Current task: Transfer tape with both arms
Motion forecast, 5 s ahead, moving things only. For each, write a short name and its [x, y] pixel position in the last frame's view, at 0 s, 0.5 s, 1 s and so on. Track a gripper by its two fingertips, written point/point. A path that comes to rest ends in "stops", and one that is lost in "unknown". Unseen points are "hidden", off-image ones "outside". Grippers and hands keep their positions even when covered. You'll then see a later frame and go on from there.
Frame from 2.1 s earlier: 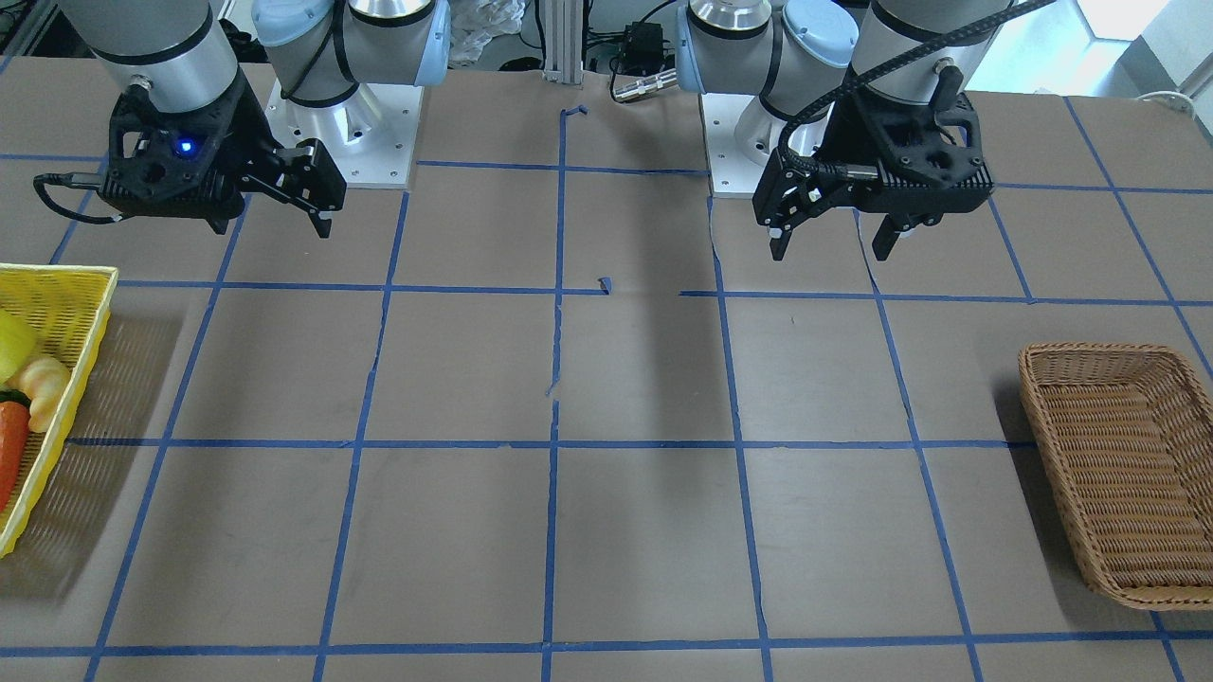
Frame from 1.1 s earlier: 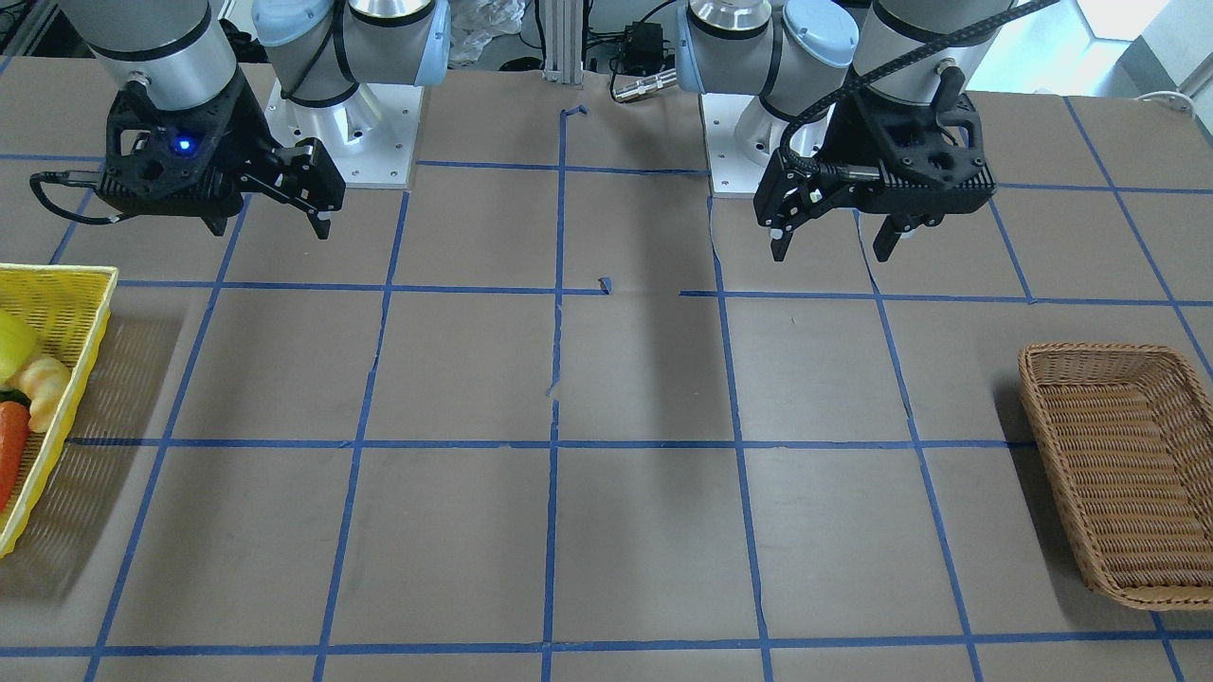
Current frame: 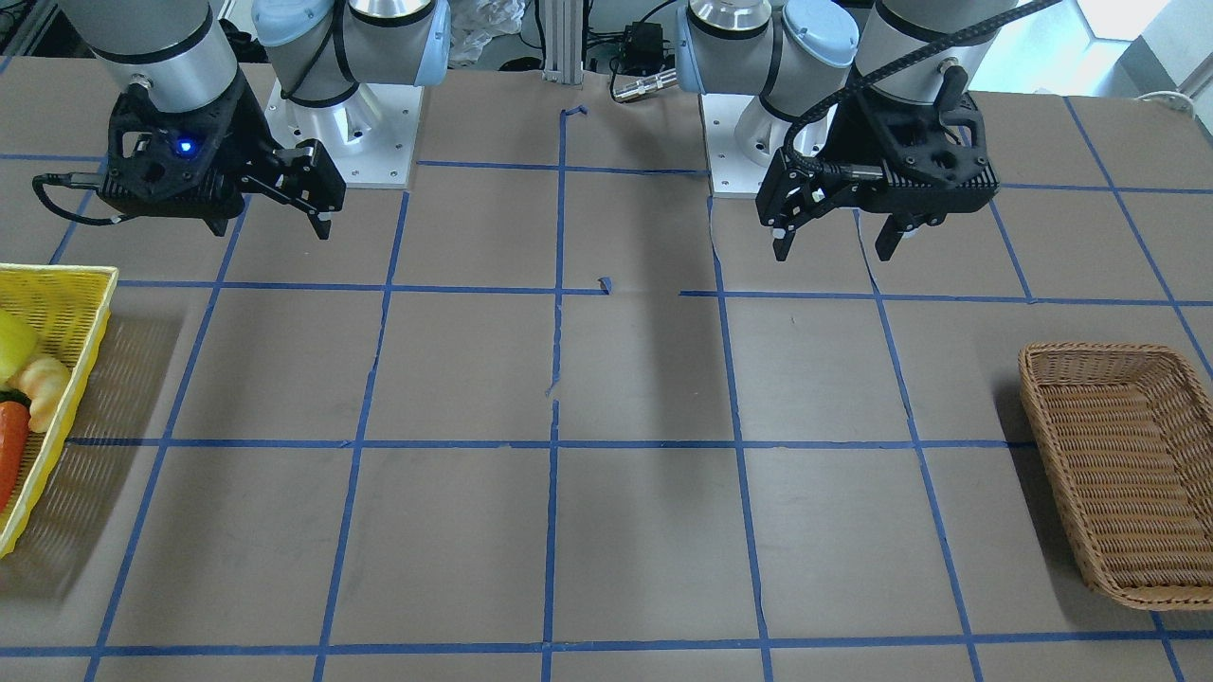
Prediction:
robot's right gripper: [323, 233]/[229, 230] [324, 234]/[230, 230] [320, 235]/[226, 229] [315, 237]/[222, 232] [216, 252]/[122, 246] [59, 277]/outside [19, 296]/outside [25, 308]/outside [28, 318]/outside [11, 317]/outside [1, 294]/outside

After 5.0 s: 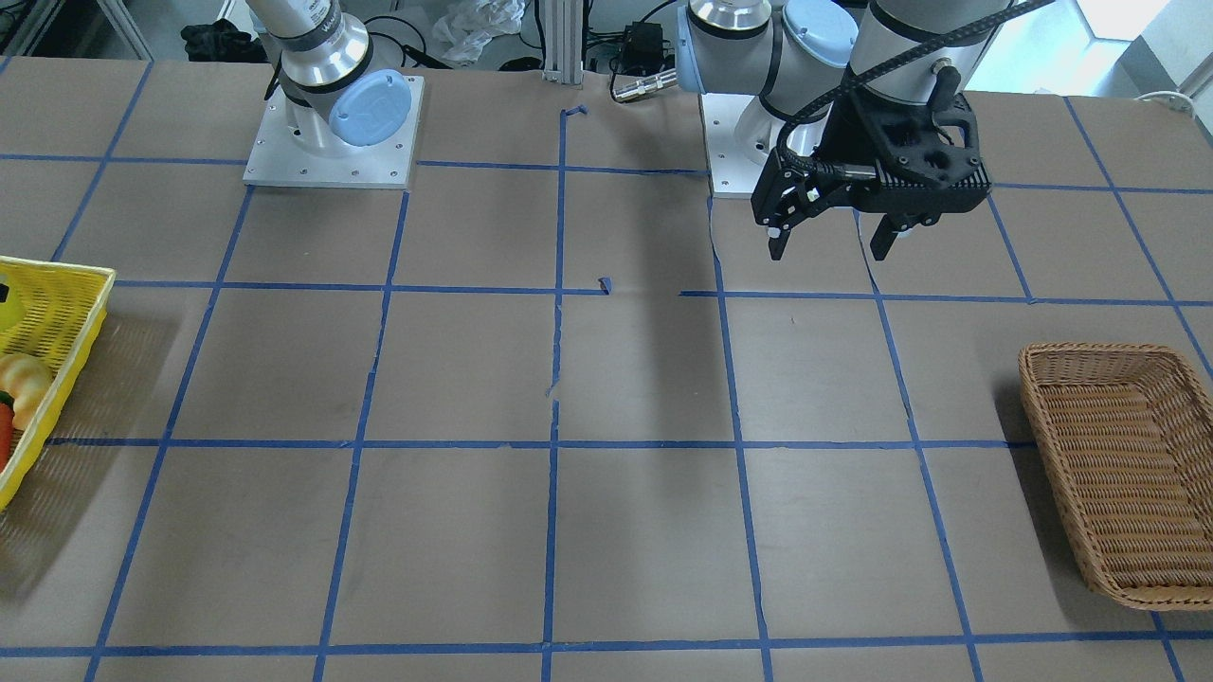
yellow tape roll: hidden [2, 326] [212, 369] [447, 417] [541, 422] [557, 433] stops
robot's left gripper: [870, 254]/[777, 254] [871, 254]/[778, 254] [874, 253]/[781, 254] [878, 253]/[784, 254] [879, 253]/[786, 254] [879, 252]/[786, 253] [879, 252]/[786, 253] [871, 275]/[778, 276] [754, 344]/[670, 346] [656, 414]/[580, 417] [615, 427]/[551, 429]
robot's right gripper: [2, 295]/outside outside [243, 348]/[224, 343] [485, 423]/[472, 414] [573, 444]/[564, 432] [585, 447]/[576, 435] [581, 457]/[553, 420] [495, 446]/[449, 398] [343, 341]/[272, 307] [318, 259]/[233, 235] [344, 239]/[254, 219]

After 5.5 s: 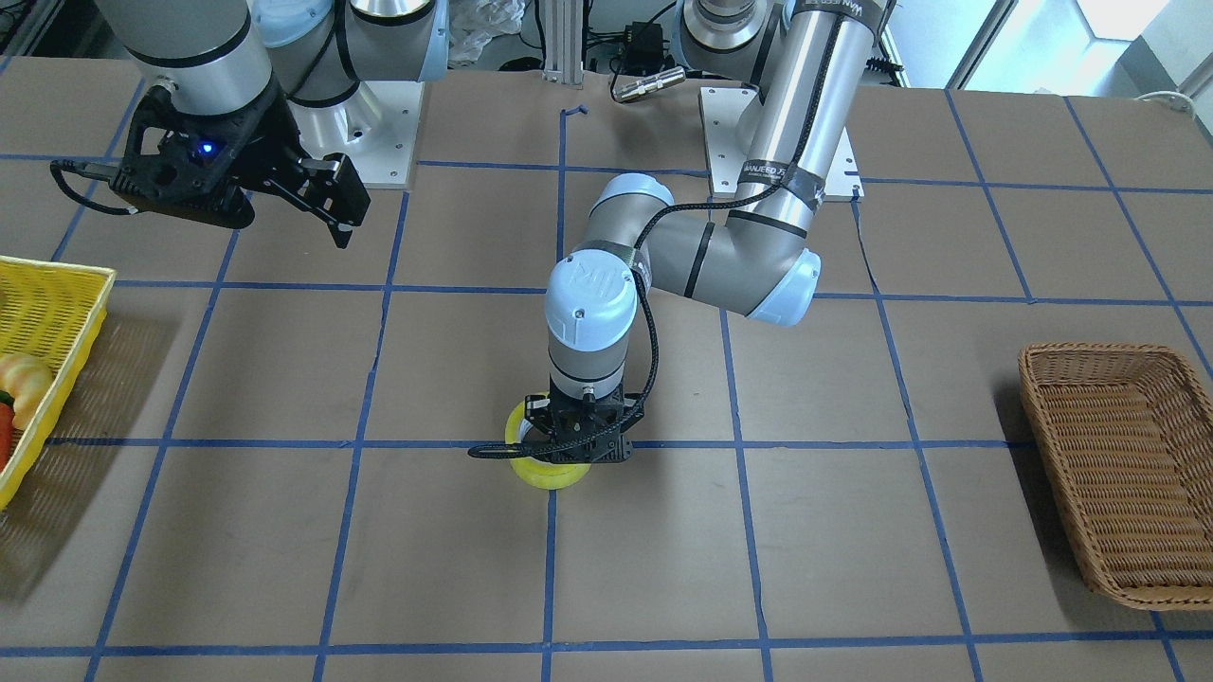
yellow tape roll: [552, 443] [654, 442] [757, 442] [959, 429] [1157, 420] [1150, 460] [1138, 475] [1130, 479] stops
robot's left gripper: [603, 437]/[562, 438] [608, 446]/[592, 447] [763, 448]/[746, 449] [1053, 409]/[1036, 406] outside/[1203, 430] [1206, 481]/[1189, 477] [1211, 482]/[1175, 473] outside/[1164, 445] [1041, 368]/[944, 371] [896, 258]/[801, 263] [888, 254]/[795, 258]
robot's right gripper: [341, 241]/[250, 222] [331, 250]/[236, 236] [320, 250]/[222, 237] [312, 248]/[213, 235] stops

